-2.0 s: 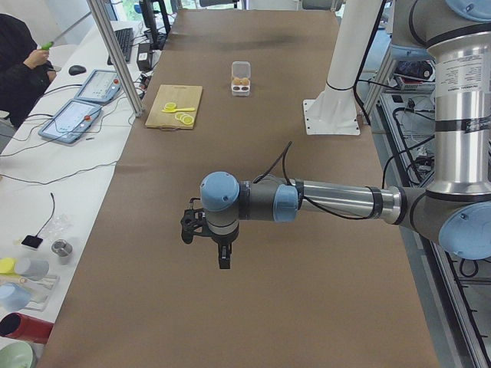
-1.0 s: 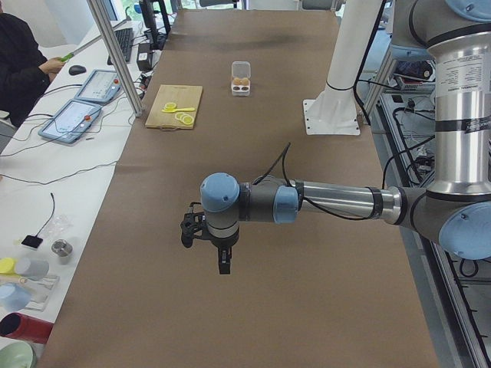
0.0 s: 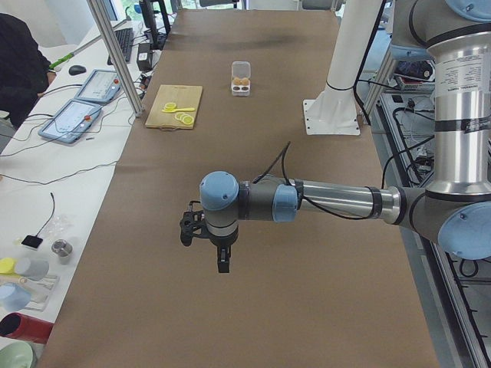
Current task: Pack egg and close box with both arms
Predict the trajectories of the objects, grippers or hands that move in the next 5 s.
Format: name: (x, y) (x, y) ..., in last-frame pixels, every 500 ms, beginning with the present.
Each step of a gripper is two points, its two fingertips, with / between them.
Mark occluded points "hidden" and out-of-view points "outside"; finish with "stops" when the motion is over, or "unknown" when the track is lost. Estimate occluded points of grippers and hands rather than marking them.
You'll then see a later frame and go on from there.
robot's left gripper: (225, 268)/(226, 240) (221, 264)/(223, 236) (197, 227)/(203, 202) (192, 193)/(199, 172) (207, 190)/(211, 172) (214, 193)/(213, 176) (215, 201)/(212, 184) (220, 199)/(216, 185) (222, 199)/(219, 185) (226, 200)/(222, 186) (229, 203)/(225, 190)

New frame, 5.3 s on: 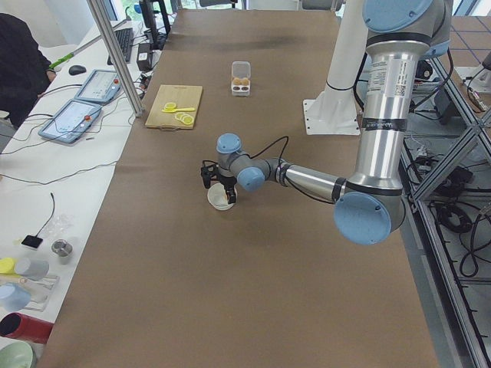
brown egg: (229, 196) (231, 196) (233, 196) (234, 197) (234, 196) (233, 194) (229, 183) (225, 168) (230, 132) (236, 98) (238, 85)
robot's left gripper: (230, 203)/(227, 189) (232, 203)/(228, 190) (233, 203)/(229, 190) (233, 203)/(230, 191) (233, 203)/(230, 191) (232, 200)/(230, 188) (227, 195)/(223, 183) (221, 172)/(217, 159) (222, 128)/(218, 116) (234, 100)/(229, 89) (239, 88)/(235, 77)

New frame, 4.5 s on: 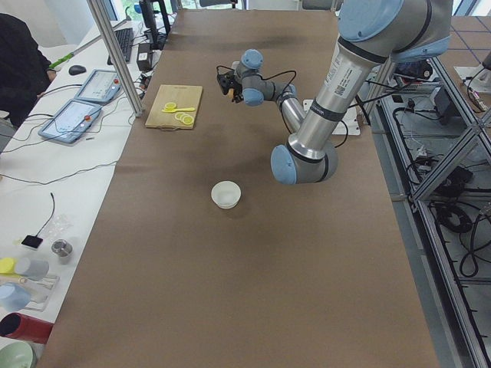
brown egg: (236, 99) (238, 86) stops
robot's left gripper: (233, 101)/(228, 90) (239, 89)/(235, 78) (238, 85)/(234, 74) (239, 87)/(235, 76) (242, 88)/(238, 78) (243, 88)/(240, 77) (239, 86)/(236, 72) (228, 91)/(224, 76) (230, 87)/(225, 71) (224, 85)/(218, 67) (223, 87)/(217, 69)
robot's right gripper: (235, 8)/(237, 3) (234, 9)/(237, 5) (234, 11)/(236, 7) (233, 11)/(235, 8) (233, 11)/(235, 8) (233, 10)/(235, 7) (233, 10)/(235, 7) (234, 15)/(234, 12) (235, 25)/(235, 22) (240, 51)/(240, 50) (242, 64)/(242, 64)

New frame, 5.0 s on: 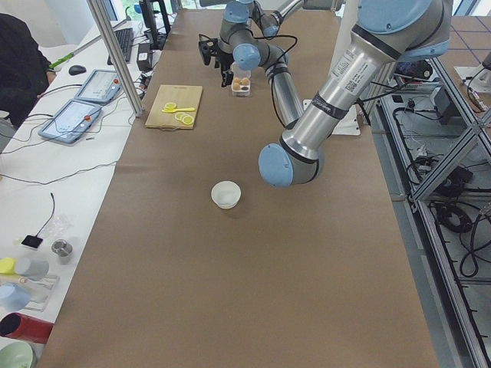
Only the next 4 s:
robot's left gripper: (223, 87)/(217, 70) (222, 88)/(216, 71) (222, 97)/(216, 80) (209, 127)/(208, 110) (190, 164)/(194, 146) (188, 224)/(195, 201) (202, 267)/(205, 240) (204, 274)/(206, 246) (203, 268)/(204, 239)
robot's right gripper: (241, 64)/(241, 64) (243, 75)/(243, 75) (241, 73)/(241, 73) (221, 45)/(224, 45) (212, 21)/(213, 15) (226, 7)/outside (239, 1)/outside stops

